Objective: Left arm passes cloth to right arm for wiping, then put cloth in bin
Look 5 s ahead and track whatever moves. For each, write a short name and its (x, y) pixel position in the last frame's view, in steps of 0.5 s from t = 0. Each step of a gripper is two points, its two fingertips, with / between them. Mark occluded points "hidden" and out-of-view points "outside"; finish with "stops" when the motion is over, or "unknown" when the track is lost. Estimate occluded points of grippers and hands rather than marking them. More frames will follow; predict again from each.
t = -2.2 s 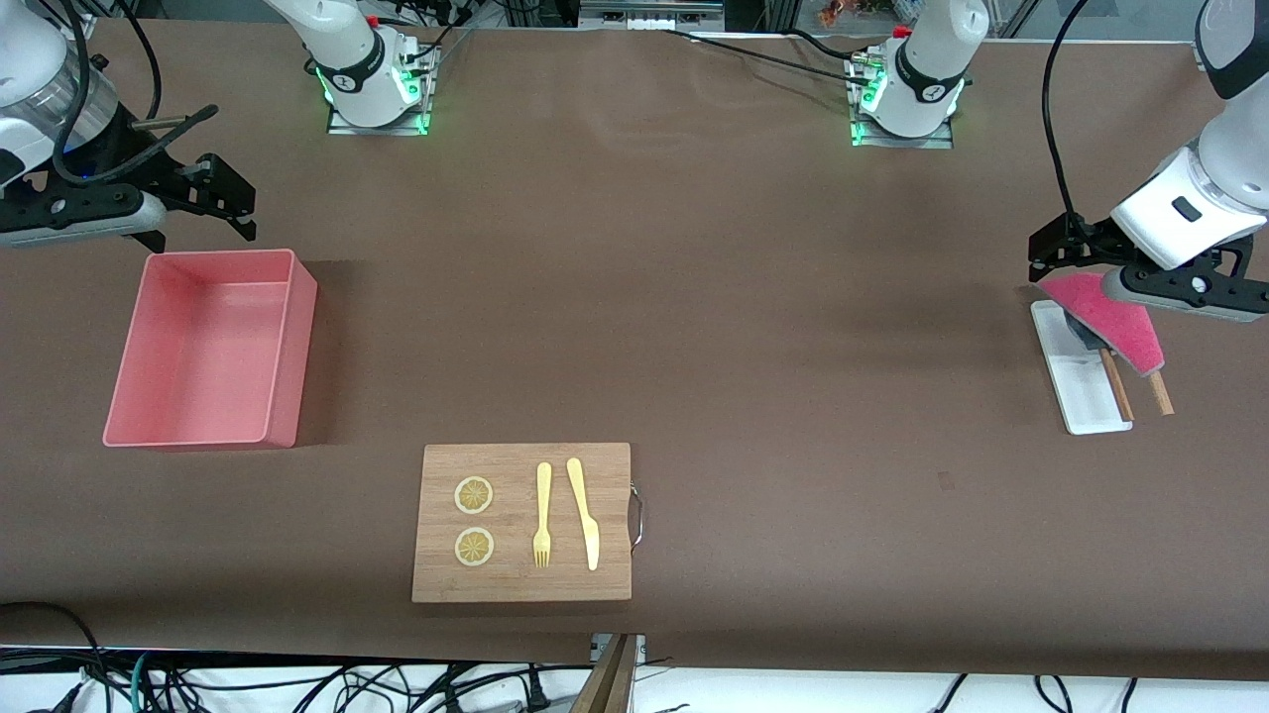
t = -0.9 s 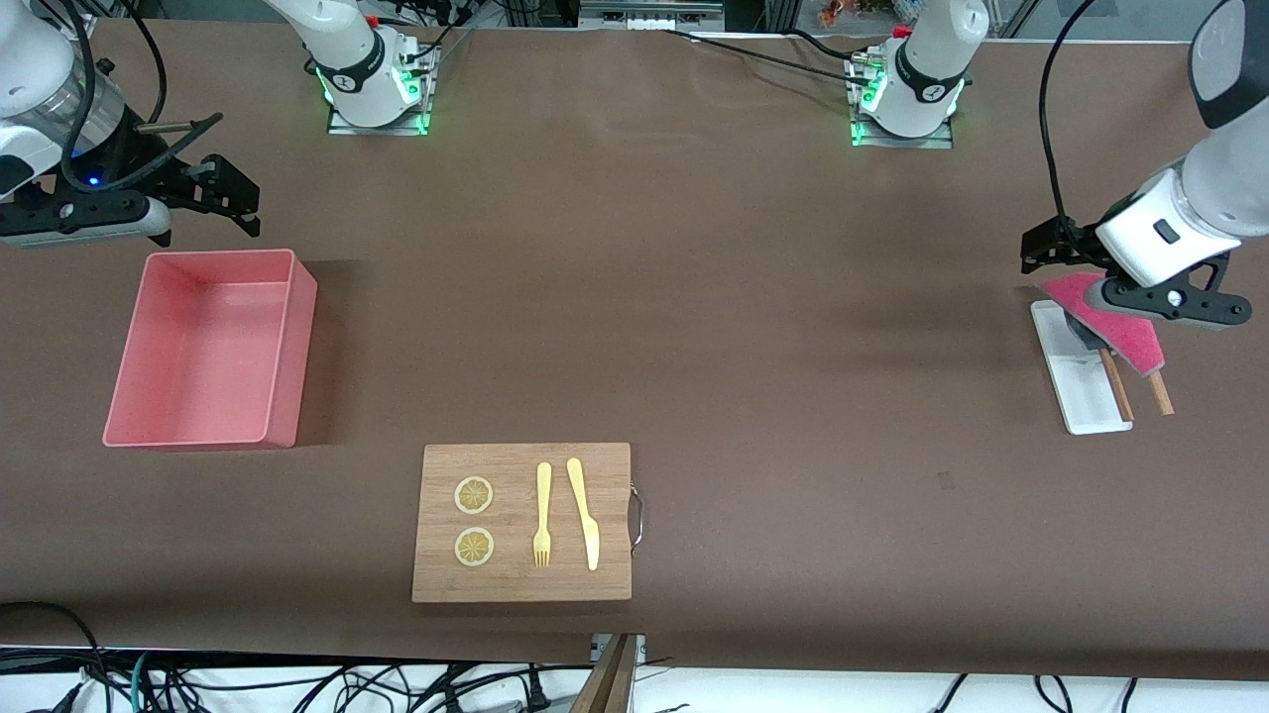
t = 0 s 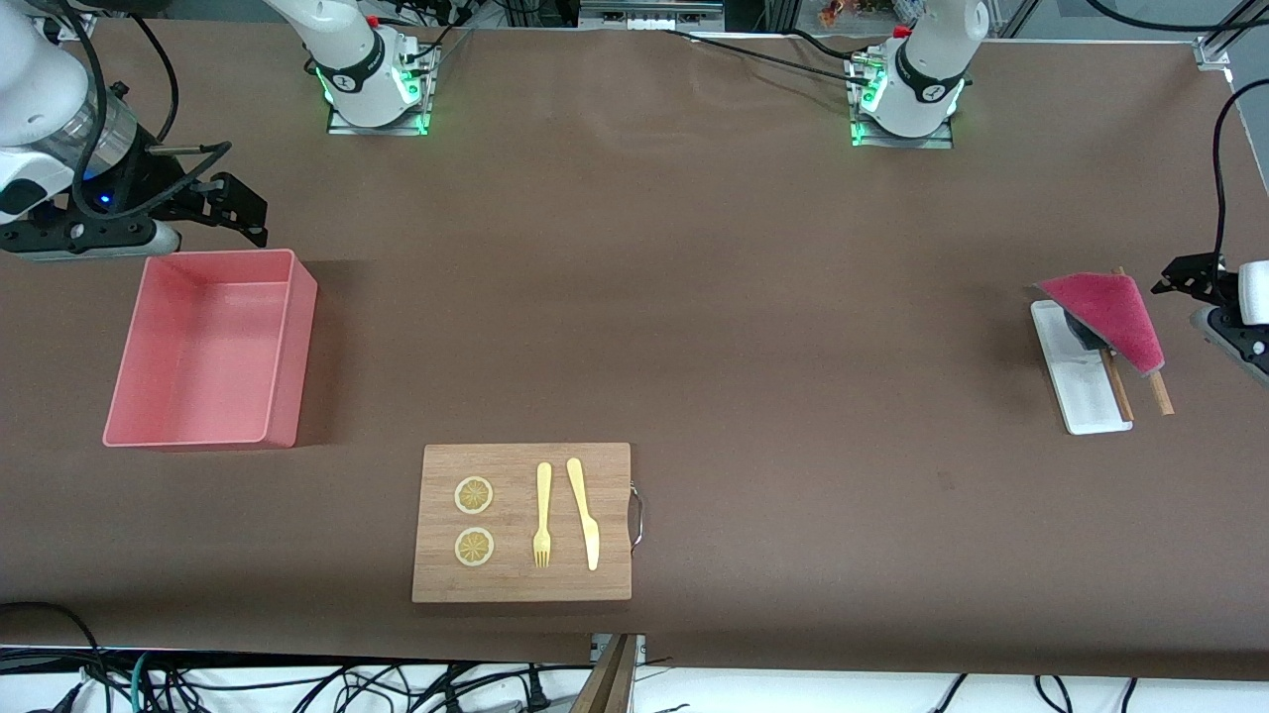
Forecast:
pink cloth: (1106, 319) (1106, 319) (1106, 319) (1106, 319) (1108, 319) (1129, 319) (1094, 319) (956, 320) (833, 317) (737, 308) (672, 301)
robot's left gripper: (1164, 288)/(1216, 332) (1203, 319)/(1242, 372) (1194, 322)/(1223, 372) (1121, 320)/(1137, 365) (1115, 333)/(1120, 350) (1175, 331)/(1176, 333) (1239, 282)/(1240, 284) (1066, 289)/(1067, 291) (811, 282)/(812, 285) (713, 273)/(714, 275) (685, 257)/(687, 258)
robot's right gripper: (182, 245)/(260, 241) (191, 251)/(268, 246) (171, 195)/(254, 189) (218, 199)/(298, 174) (283, 225)/(340, 173) (352, 297)/(368, 231) (440, 322)/(441, 257) (544, 315)/(549, 251) (621, 296)/(635, 232) (643, 291)/(664, 230) (667, 287)/(693, 231)

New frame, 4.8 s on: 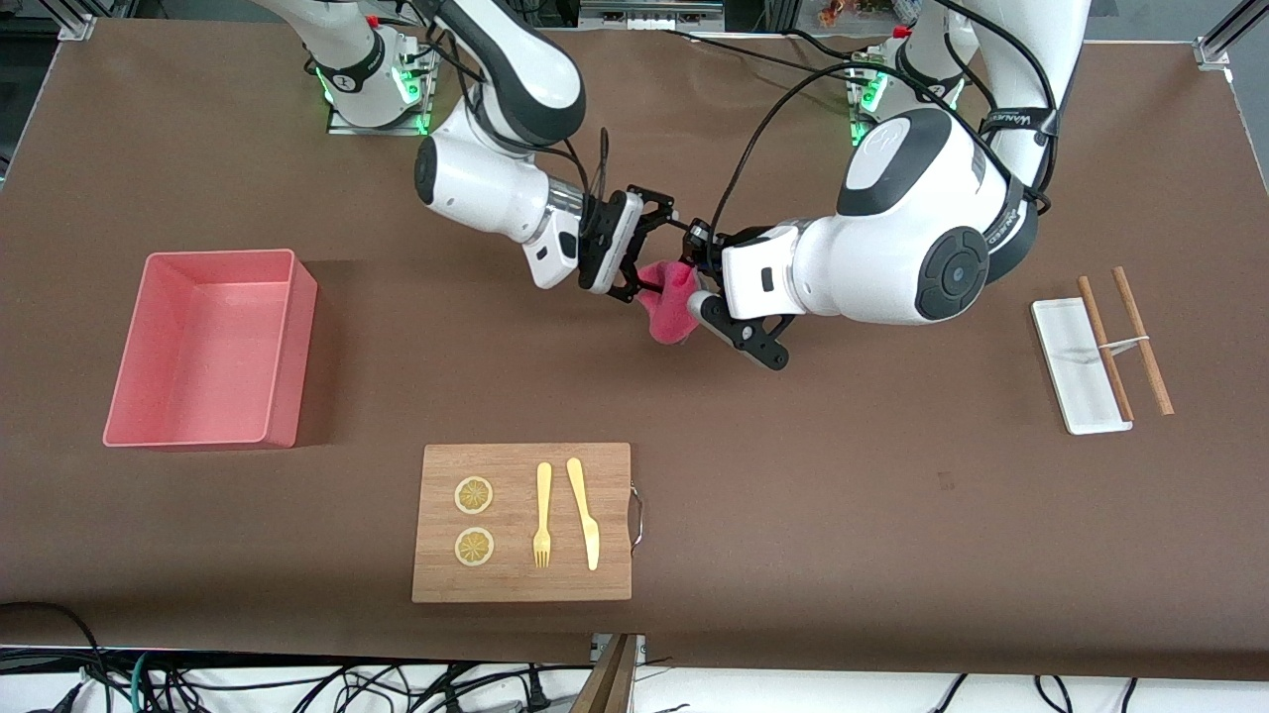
pink cloth: (670, 301) (675, 302) (680, 304) (683, 305) (658, 298) (593, 287) (486, 292) (366, 310) (375, 321) (407, 344) (473, 330)
robot's left gripper: (685, 257)/(687, 259) (685, 258)/(687, 259) (687, 259)/(688, 260) (687, 259)/(688, 260) (680, 254)/(699, 268) (691, 257)/(743, 293) (851, 278)/(912, 323) (964, 281)/(1033, 325) (1022, 292)/(1099, 323) (1044, 281)/(1121, 304) (1041, 279)/(1118, 302)
robot's right gripper: (662, 287)/(687, 231) (675, 288)/(694, 251) (685, 275)/(685, 274) (687, 276)/(687, 275) (659, 266)/(660, 265) (601, 262)/(602, 261) (473, 273)/(474, 272) (357, 282)/(357, 282) (362, 298)/(364, 298) (408, 331)/(409, 331) (496, 324)/(497, 324)

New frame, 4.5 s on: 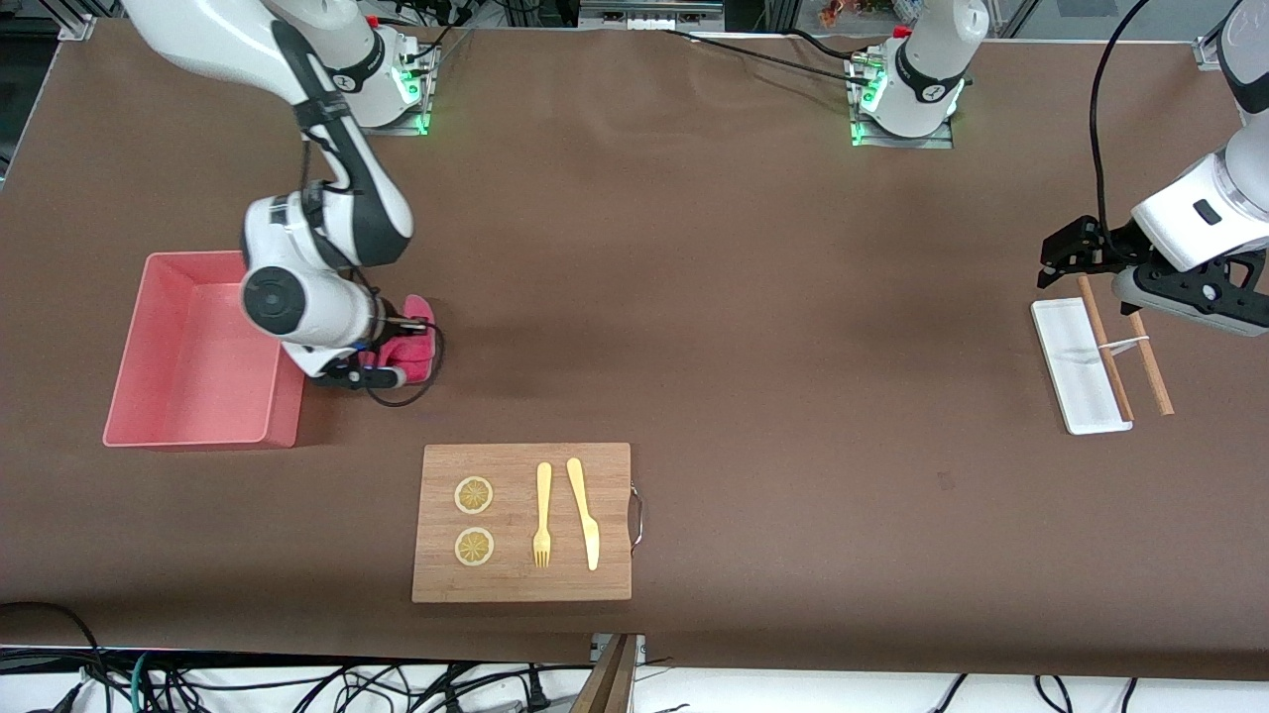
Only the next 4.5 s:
pink cloth: (404, 345) (470, 331) (535, 318) (541, 322) (442, 357) (354, 360) (269, 337) (208, 328) (246, 351) (246, 351)
robot's right gripper: (405, 330)/(406, 330) (492, 325)/(493, 325) (573, 293)/(574, 293) (542, 300)/(543, 300) (420, 334)/(421, 334) (327, 343)/(329, 343) (238, 304)/(239, 304) (164, 290)/(172, 289) (134, 295)/(191, 290) (126, 270)/(204, 259)

